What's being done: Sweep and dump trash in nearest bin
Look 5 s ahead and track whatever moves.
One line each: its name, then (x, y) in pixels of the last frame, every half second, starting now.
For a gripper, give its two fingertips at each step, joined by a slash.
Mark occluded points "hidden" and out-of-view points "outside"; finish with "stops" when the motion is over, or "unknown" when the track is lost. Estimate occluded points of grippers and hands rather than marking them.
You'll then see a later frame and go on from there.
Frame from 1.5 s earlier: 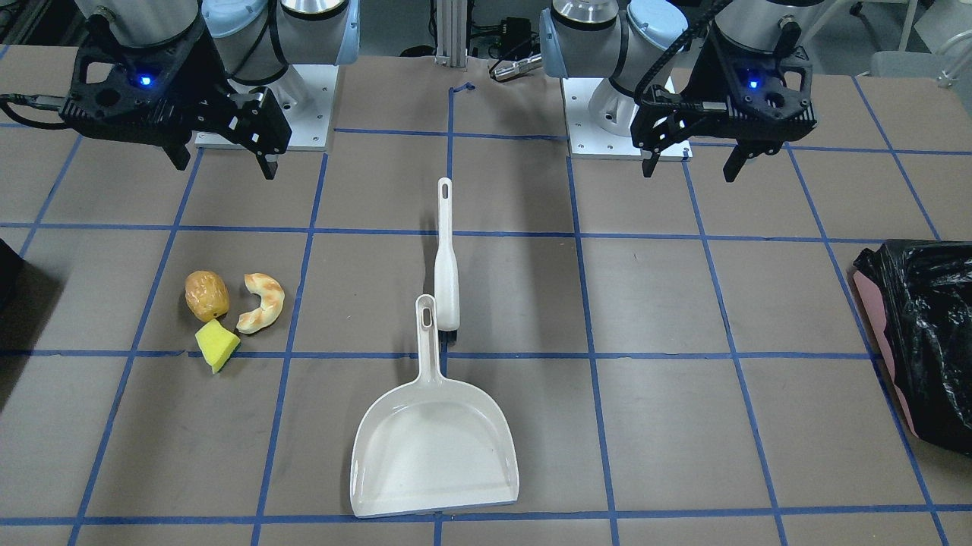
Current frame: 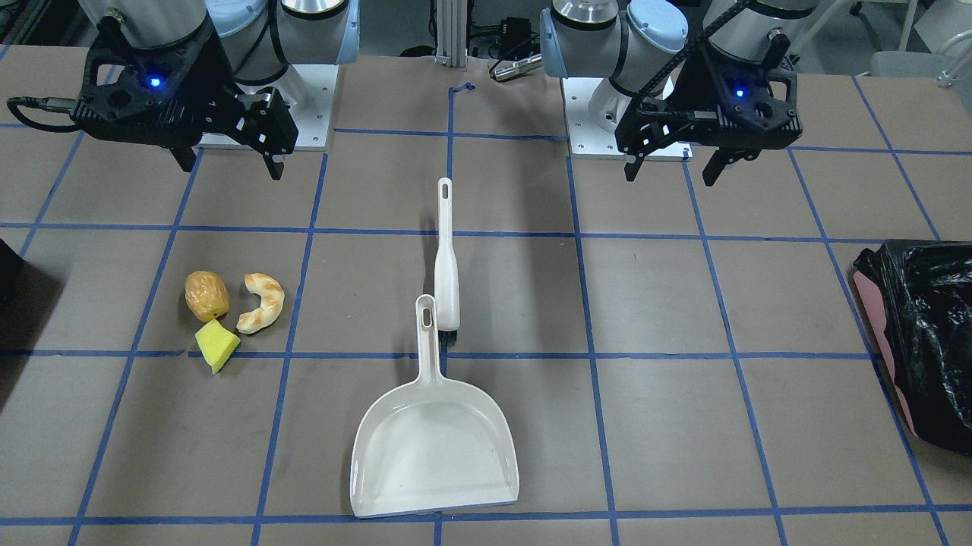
white dustpan: (434, 434) (434, 434) (434, 434) (434, 434) (434, 434) (434, 434) (434, 434) (434, 434) (429, 435) (424, 436) (415, 436)
robot's left gripper: (703, 180)/(632, 177) (700, 179)/(628, 175) (683, 188)/(614, 183) (619, 182)/(553, 173) (562, 190)/(503, 178) (513, 188)/(459, 177) (487, 188)/(435, 180) (473, 197)/(423, 190) (467, 201)/(419, 195) (461, 205)/(426, 201) (453, 205)/(433, 203)
robot's right gripper: (278, 175)/(197, 168) (277, 177)/(197, 170) (277, 178)/(196, 170) (278, 184)/(198, 176) (299, 270)/(227, 264) (360, 326)/(295, 323) (429, 343)/(369, 343) (451, 327)/(396, 330) (454, 319)/(406, 322) (442, 319)/(419, 321) (417, 316)/(396, 319)

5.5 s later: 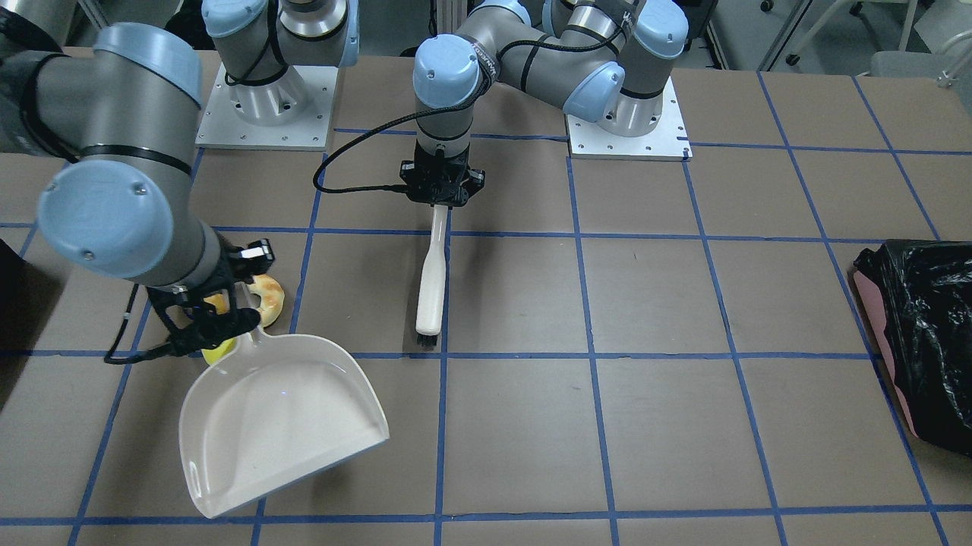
white hand brush: (433, 271) (413, 279) (394, 287) (366, 288) (330, 282) (305, 275) (302, 266) (291, 264) (261, 273) (228, 285) (205, 275)
white dustpan: (276, 406) (199, 357) (122, 308) (85, 284) (87, 286) (91, 289) (100, 298) (108, 303) (112, 300) stops
brown potato: (207, 294) (207, 294) (207, 294) (207, 294) (207, 294) (207, 294) (207, 294) (207, 294) (200, 294) (175, 292) (157, 290)
curved croissant piece: (263, 303) (263, 303) (263, 303) (263, 303) (263, 303) (263, 303) (263, 303) (258, 306) (236, 313) (196, 318) (180, 316)
yellow sponge piece: (217, 344) (217, 344) (217, 344) (217, 344) (217, 344) (217, 344) (217, 344) (215, 346) (202, 351) (175, 359) (168, 354)
robot's left gripper: (450, 207)/(435, 205) (435, 214)/(419, 213) (392, 218)/(375, 219) (340, 215)/(323, 216) (304, 218)/(288, 220) (289, 214)/(272, 217) (282, 209)/(266, 213) (277, 204)/(262, 207) (255, 216)/(238, 218) (233, 232)/(216, 232) (207, 227)/(190, 226)
robot's right gripper: (256, 279)/(232, 286) (81, 241)/(59, 256) outside outside outside outside outside outside outside stops

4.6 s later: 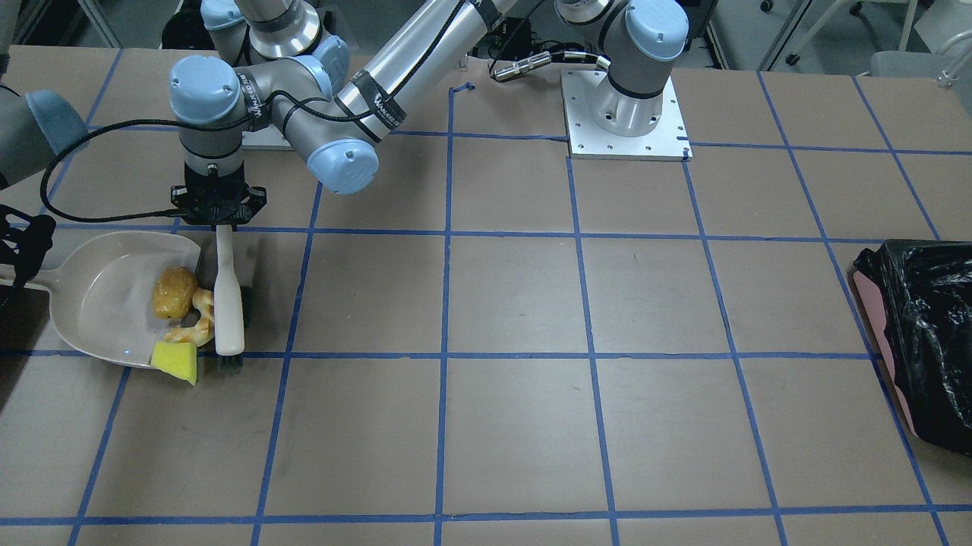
white hand brush: (226, 285) (202, 273) (178, 261) (162, 249) (181, 245) (242, 289) (328, 317) (399, 321) (429, 295) (459, 269) (456, 262)
white dustpan: (115, 296) (115, 296) (115, 296) (116, 296) (114, 298) (87, 307) (41, 316) (8, 322) hidden hidden hidden
brown potato: (173, 291) (155, 290) (137, 288) (124, 287) (123, 291) (98, 297) (45, 302) (5, 305) hidden hidden hidden
curved croissant piece: (194, 318) (177, 316) (160, 313) (148, 311) (146, 310) (127, 316) (74, 322) (33, 326) hidden hidden hidden
yellow sponge piece: (175, 359) (166, 353) (158, 347) (152, 343) (151, 344) (118, 354) (54, 366) (6, 375) hidden hidden hidden
robot's left gripper: (230, 232)/(213, 233) (205, 225)/(187, 224) (185, 200)/(167, 200) (168, 189)/(150, 189) (192, 178)/(174, 178) (254, 213)/(236, 213) (343, 242)/(325, 241) (431, 240)/(414, 239) (469, 213)/(452, 212) (476, 193)/(460, 193) (465, 189)/(450, 188)

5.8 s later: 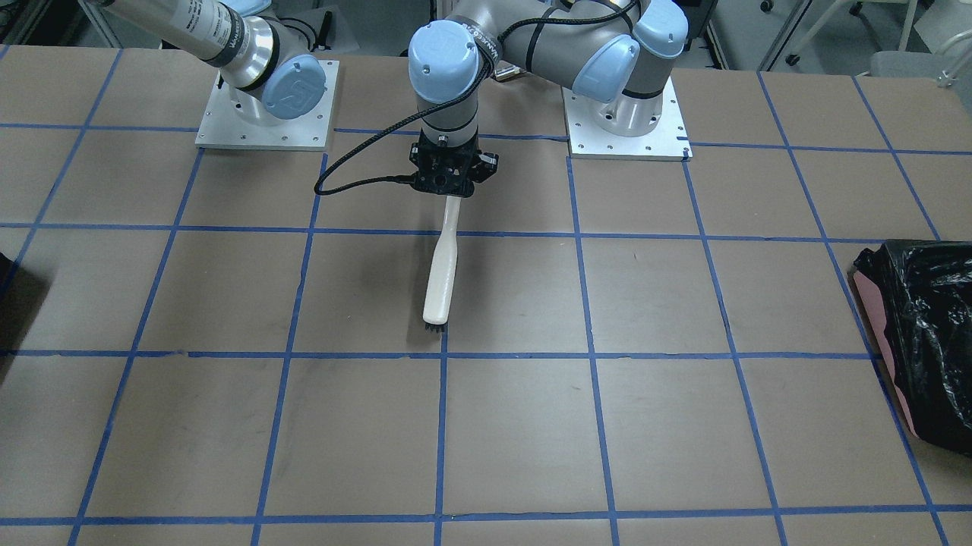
white dustpan: hidden hidden hidden hidden hidden hidden (6, 357) (46, 415) (160, 448) (282, 447) (400, 444)
robot's left gripper: (465, 188)/(450, 186) (468, 188)/(453, 186) (468, 189)/(453, 187) (468, 190)/(453, 188) (470, 191)/(452, 189) (474, 191)/(447, 188) (472, 195)/(431, 189) (511, 222)/(448, 215) (649, 233)/(575, 225) (714, 208)/(638, 205) (709, 189)/(635, 187)
robot's right gripper: outside outside outside outside outside outside outside (1, 279)/outside (168, 305)/(139, 311) (318, 315)/(294, 318) (404, 314)/(382, 317)

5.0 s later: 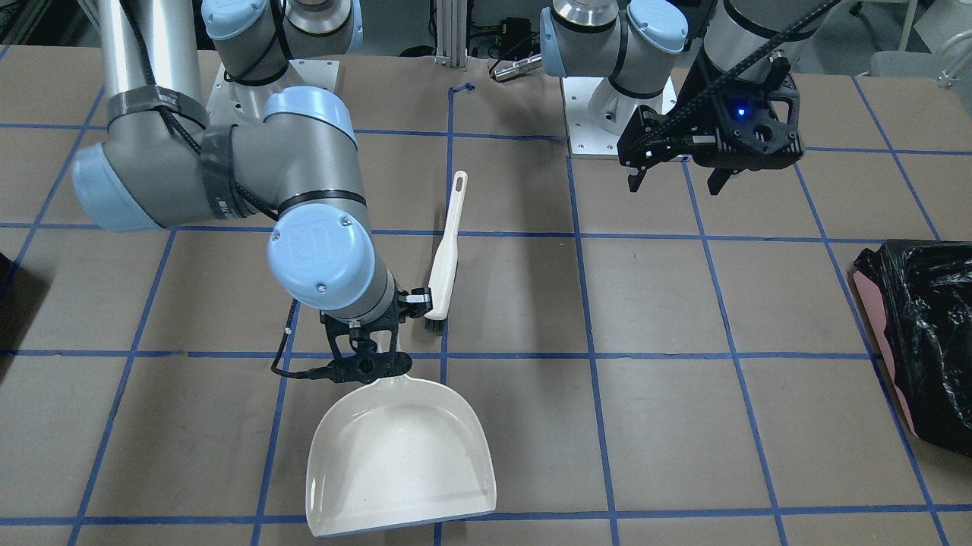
white dustpan: (399, 444) (416, 439) (432, 433) (444, 429) stops
robot's left gripper: (709, 189)/(635, 187) (708, 186)/(635, 184) (705, 186)/(633, 184) (703, 184)/(631, 183) (706, 192)/(633, 190) (711, 208)/(636, 205) stops
robot's right gripper: (401, 314)/(379, 317) (446, 308)/(425, 311) (445, 308)/(425, 311) (440, 311)/(420, 313) (437, 310)/(415, 312) (452, 301)/(393, 305) (435, 230)/(369, 233) (414, 153)/(344, 154) (341, 157)/(267, 155) (271, 148)/(195, 147) (269, 147)/(192, 146)

